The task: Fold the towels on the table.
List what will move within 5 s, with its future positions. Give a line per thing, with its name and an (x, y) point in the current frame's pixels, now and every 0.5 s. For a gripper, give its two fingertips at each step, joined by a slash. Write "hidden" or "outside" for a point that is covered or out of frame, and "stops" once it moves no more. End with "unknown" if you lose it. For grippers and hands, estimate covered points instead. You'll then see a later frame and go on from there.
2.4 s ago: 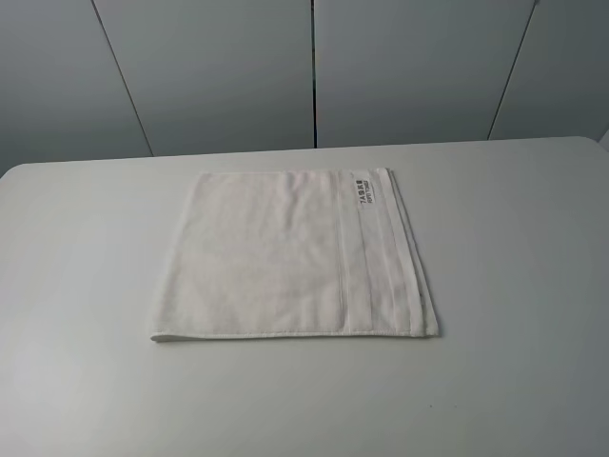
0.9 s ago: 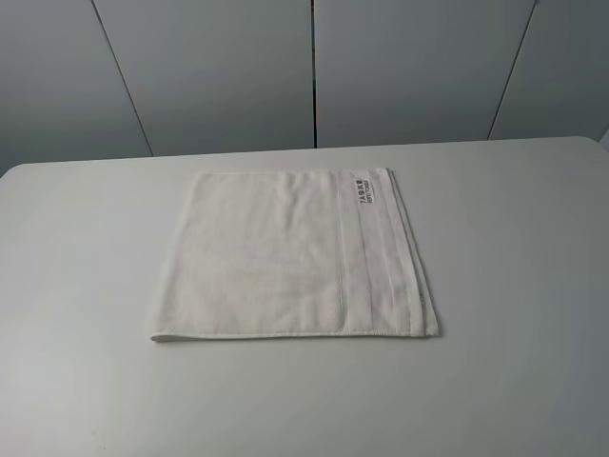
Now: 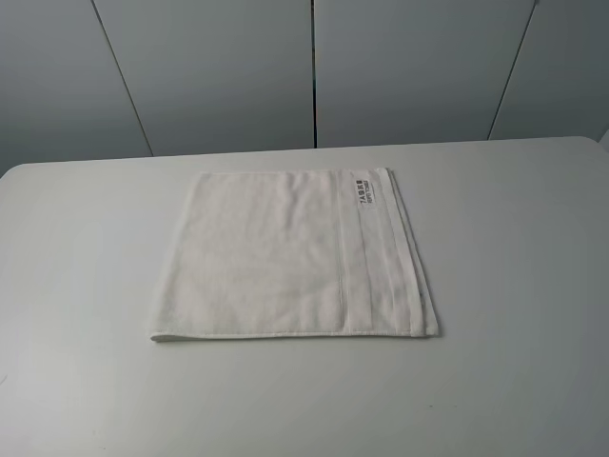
left gripper: outside outside outside (119, 318)/(121, 262) (133, 336)/(138, 281) (153, 350)/(162, 299) (159, 356)/(168, 308) stops
right gripper: outside outside (485, 143)/(480, 117) (425, 268)/(426, 226) (403, 327)/(404, 282) (402, 343)/(402, 299) (410, 356)/(407, 308) (419, 349)/(415, 305) (425, 355)/(421, 308) (425, 355)/(419, 307) (413, 326)/(410, 305)

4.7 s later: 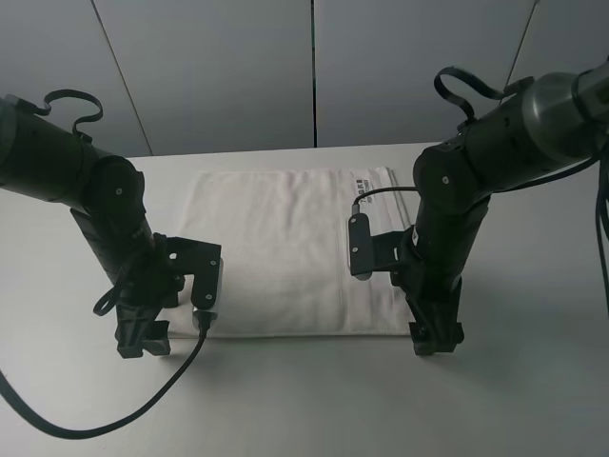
white towel: (293, 256) (292, 255) (293, 255) (293, 256) (296, 265) (298, 261) (302, 255) (298, 243) (298, 221) (301, 205) (304, 210)
left gripper: (163, 353)/(171, 307) (163, 353)/(171, 307) (169, 335)/(174, 311) (175, 319)/(176, 314) (160, 317)/(162, 312) (158, 293)/(161, 288) (170, 268)/(173, 263) (174, 236)/(177, 231) (153, 195)/(156, 191) (156, 174)/(159, 170) (166, 176)/(169, 172)
right gripper: (423, 354)/(417, 307) (407, 311)/(406, 305) (404, 314)/(403, 308) (401, 317)/(400, 311) (421, 326)/(420, 319) (428, 307)/(426, 300) (423, 288)/(424, 282) (408, 254)/(412, 249) (404, 220)/(409, 216) (410, 195)/(415, 192) (406, 197)/(410, 194)

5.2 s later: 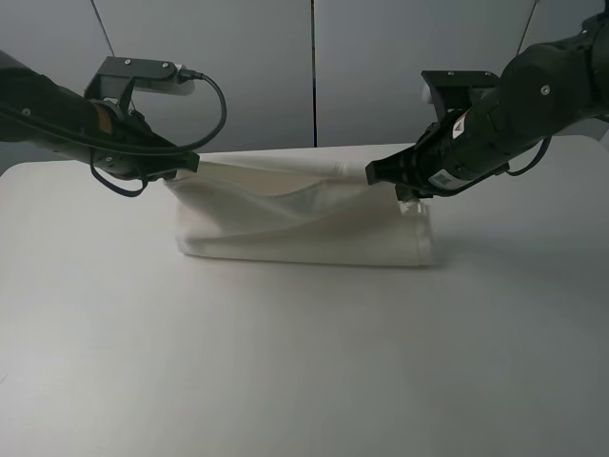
white towel: (304, 213) (304, 215) (301, 215) (300, 220) (303, 227) stops
left gripper: (170, 179)/(173, 175) (174, 184)/(177, 168) (167, 177)/(170, 142) (154, 158)/(158, 116) (151, 164)/(149, 127) (173, 181)/(138, 164) (190, 193)/(141, 189) (196, 203)/(152, 205) (197, 220)/(154, 218) stops
right gripper: (402, 200)/(407, 197) (397, 189)/(443, 189) (390, 186)/(489, 186) (391, 190)/(491, 189) (392, 197)/(475, 197) (391, 182)/(463, 179) (390, 185)/(461, 180) (390, 207)/(459, 200) (387, 223)/(454, 214) (380, 231)/(445, 224) (375, 237)/(437, 232)

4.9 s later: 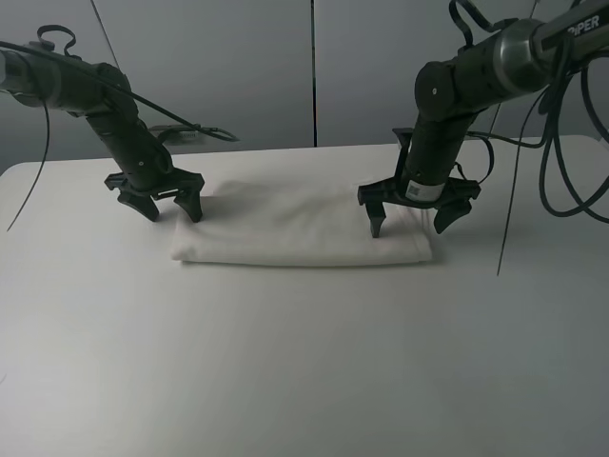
white towel: (303, 227) (303, 227) (309, 225) (298, 223) (288, 221) (275, 220) (257, 219) (253, 221) stops
left gripper: (197, 222)/(155, 221) (197, 222)/(155, 221) (197, 223)/(155, 221) (197, 223)/(155, 221) (196, 223)/(155, 221) (196, 224)/(155, 221) (196, 223)/(155, 221) (195, 219)/(154, 216) (194, 213)/(152, 210) (180, 193)/(136, 186) (127, 149)/(71, 135)
right gripper: (375, 237)/(438, 232) (375, 235)/(433, 231) (394, 233)/(403, 228) (368, 214)/(377, 209) (342, 195)/(350, 190) (311, 179)/(320, 175) (262, 180)/(271, 176) (242, 174)/(268, 176) (222, 163)/(271, 173) (233, 141)/(296, 142) (327, 106)/(382, 88)

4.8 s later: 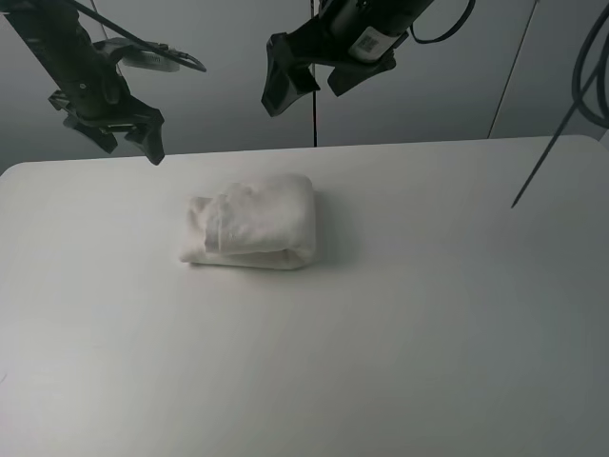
left gripper: (157, 165)/(111, 152) (81, 125)/(12, 110) outside outside outside outside outside outside outside outside outside
right gripper: (271, 115)/(336, 94) (411, 93)/(452, 79) (542, 138)/(571, 145) outside outside outside outside outside outside outside outside

